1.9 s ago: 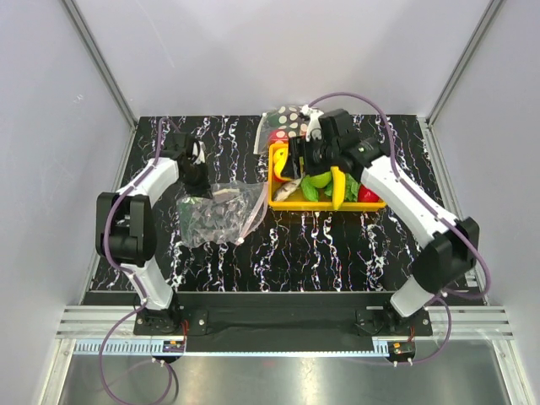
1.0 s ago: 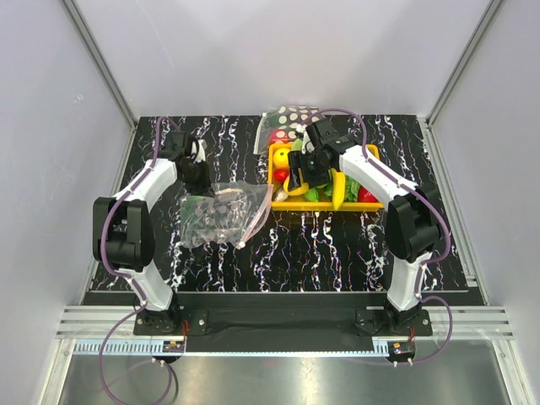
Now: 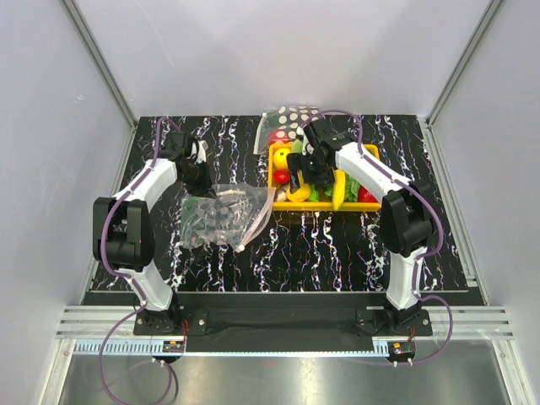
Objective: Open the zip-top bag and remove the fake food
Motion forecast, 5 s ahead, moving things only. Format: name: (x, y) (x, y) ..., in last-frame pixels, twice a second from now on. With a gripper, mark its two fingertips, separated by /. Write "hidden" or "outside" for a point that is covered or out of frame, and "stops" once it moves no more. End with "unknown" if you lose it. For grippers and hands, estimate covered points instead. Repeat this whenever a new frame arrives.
toy green onion: (216, 197) (219, 197) (221, 197) (222, 197) (223, 197) (222, 197) (222, 197) (224, 198) (227, 199) (230, 200) (233, 199)
robot's left gripper: (215, 196)/(215, 196) (218, 195)/(218, 195) (222, 194)/(222, 194) (222, 195)/(222, 195) (226, 197)/(226, 197) (206, 186)/(220, 182) (184, 211)/(201, 205) (201, 219)/(203, 219) (209, 224)/(209, 224) stops
robot's right gripper: (293, 191)/(314, 189) (299, 169)/(316, 165) (277, 223)/(286, 219) (267, 224)/(276, 219) (251, 216)/(260, 212) (248, 215)/(258, 210) (248, 216)/(258, 211) (249, 215)/(257, 211) (251, 217)/(260, 212) (264, 225)/(274, 219) (255, 232)/(264, 224)

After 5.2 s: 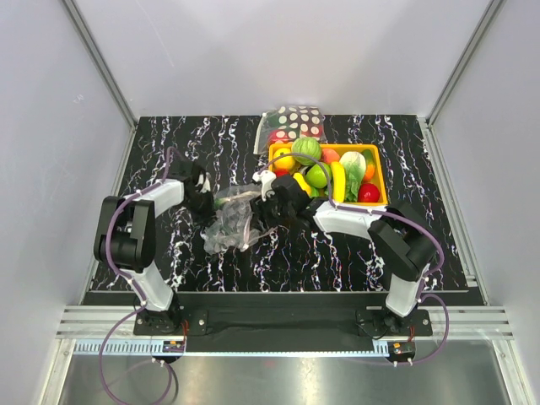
clear zip-top bag: (237, 219) (241, 215) (240, 216) (244, 217) (244, 217) (244, 218) (243, 219) (242, 220) (246, 219) (249, 214) (249, 212)
toy green onion: (234, 198) (236, 196) (237, 197) (230, 205) (228, 206) (226, 208) (226, 208) hidden hidden hidden hidden
robot's left gripper: (219, 226)/(219, 226) (224, 225)/(224, 225) (230, 227)/(230, 227) (235, 227)/(235, 227) (230, 231)/(230, 231) (229, 233)/(229, 233) (231, 231)/(231, 231) (237, 225)/(237, 225) (226, 211)/(239, 210) (224, 219)/(241, 219) (242, 222)/(243, 223)
robot's right gripper: (252, 224)/(261, 217) (256, 213)/(270, 203) (247, 216)/(260, 204) (244, 218)/(256, 206) (252, 213)/(262, 204) (251, 210)/(262, 201) (241, 220)/(250, 211) (234, 231)/(239, 224) (238, 233)/(245, 226) (252, 211)/(261, 205) (257, 208)/(267, 203)

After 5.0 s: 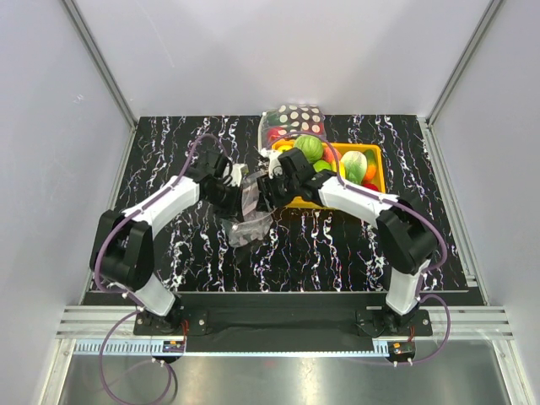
clear zip-top bag: (249, 212) (256, 205) (251, 210) (245, 219) (239, 227) (235, 235) (235, 237) (236, 239) (237, 236) stops
toy green onion: hidden hidden (231, 218) (227, 226) (222, 234) (218, 242) (218, 247) (220, 250) stops
robot's left gripper: (243, 222)/(243, 222) (248, 211)/(248, 211) (253, 211)/(253, 211) (258, 211)/(258, 211) (242, 218)/(257, 218) (209, 208)/(232, 207) (204, 245)/(221, 243) (210, 250)/(218, 249) (213, 250)/(217, 249) stops
robot's right gripper: (258, 209)/(268, 204) (263, 204)/(274, 198) (257, 201)/(268, 195) (248, 209)/(258, 201) (248, 220)/(253, 216) (245, 222)/(250, 218) (253, 220)/(258, 217) (245, 221)/(252, 217) (252, 232)/(260, 228) (241, 224)/(249, 221) (246, 235)/(253, 232)

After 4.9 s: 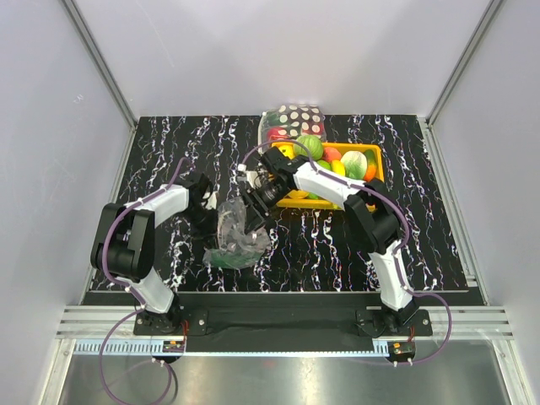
clear zip-top bag: (238, 235) (239, 230) (240, 219) (249, 212) (254, 214) (254, 214) (252, 214) (251, 214) (251, 215) (251, 217) (251, 220)
toy green onion: (223, 250) (224, 243) (217, 236) (223, 232) (225, 232) (225, 232) (225, 232) (228, 235) (230, 236) stops
robot's left gripper: (214, 248)/(217, 248) (215, 242)/(218, 242) (212, 238)/(215, 237) (218, 232)/(221, 231) (220, 232)/(223, 232) (220, 232)/(223, 232) (220, 232)/(223, 232) (223, 234)/(226, 234) (224, 234)/(227, 234) (226, 231)/(229, 231) (228, 229)/(231, 229)
robot's right gripper: (246, 233)/(254, 230) (248, 229)/(248, 229) (259, 208)/(259, 208) (266, 186)/(275, 186) (281, 169)/(293, 169) (293, 186)/(304, 184) (272, 194)/(281, 191) (267, 188)/(277, 184) (264, 191)/(274, 185) (257, 200)/(266, 193) (251, 208)/(258, 203)

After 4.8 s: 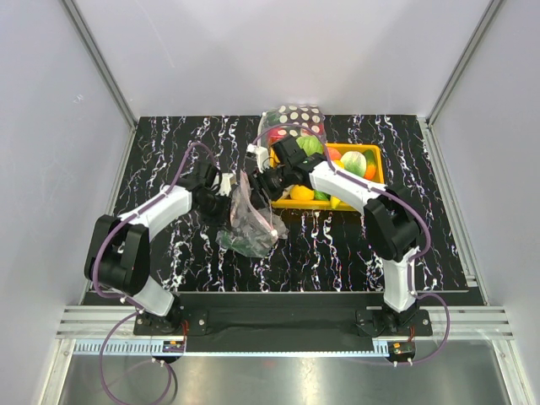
clear zip-top bag: (251, 220) (252, 219) (250, 212) (249, 207) (251, 206) (259, 203) (262, 203) (262, 206) (262, 207) (259, 202) (257, 201)
toy green onion: (234, 235) (233, 234) (229, 223) (227, 216) (230, 215) (243, 215) (248, 214) (249, 214) (248, 213) (240, 208) (234, 205)
robot's left gripper: (228, 229)/(231, 229) (221, 228)/(232, 229) (215, 174)/(240, 170) (232, 184)/(253, 173) (247, 179)/(249, 177) (239, 192)/(239, 192) (239, 191)/(239, 190) (242, 183)/(243, 183) (243, 182)/(244, 182) (245, 182)/(245, 182) (250, 179)/(250, 179)
robot's right gripper: (249, 209)/(256, 203) (259, 205)/(259, 205) (259, 186)/(259, 186) (252, 187)/(252, 187) (252, 185)/(252, 185) (280, 173)/(280, 173) (277, 167)/(294, 161) (259, 143)/(274, 133) (240, 188)/(250, 184) (254, 195)/(267, 192) (263, 182)/(275, 181)

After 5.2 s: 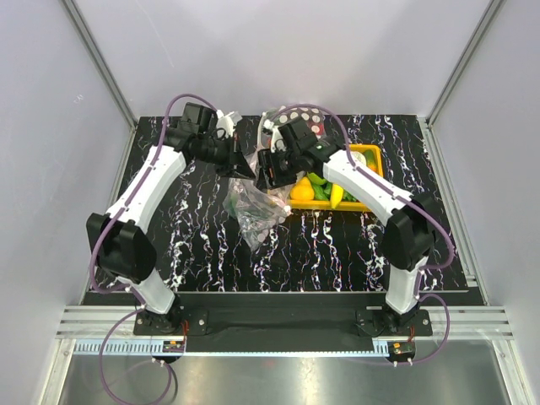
clear zip-top bag: (256, 203) (249, 214) (246, 217) (247, 216) (248, 217) (250, 219) (252, 222) stops
toy green onion: (234, 204) (224, 213) (220, 217) (223, 217) (226, 217) (232, 216) stops
robot's left gripper: (255, 177)/(255, 177) (257, 185)/(261, 184) (222, 183)/(246, 182) (205, 237)/(228, 230) (219, 239)/(237, 231) (229, 237)/(233, 236) (233, 236)/(234, 236) (235, 235)/(235, 235) (235, 235)/(235, 235) (235, 234)/(235, 234) (229, 232)/(230, 231)
robot's right gripper: (257, 190)/(269, 187) (259, 207)/(270, 203) (257, 213)/(267, 210) (256, 213)/(264, 211) (254, 214)/(261, 212) (257, 217)/(264, 214) (255, 220)/(263, 217) (261, 227)/(269, 222) (259, 231)/(265, 226) (260, 231)/(260, 231) (271, 228)/(271, 228)

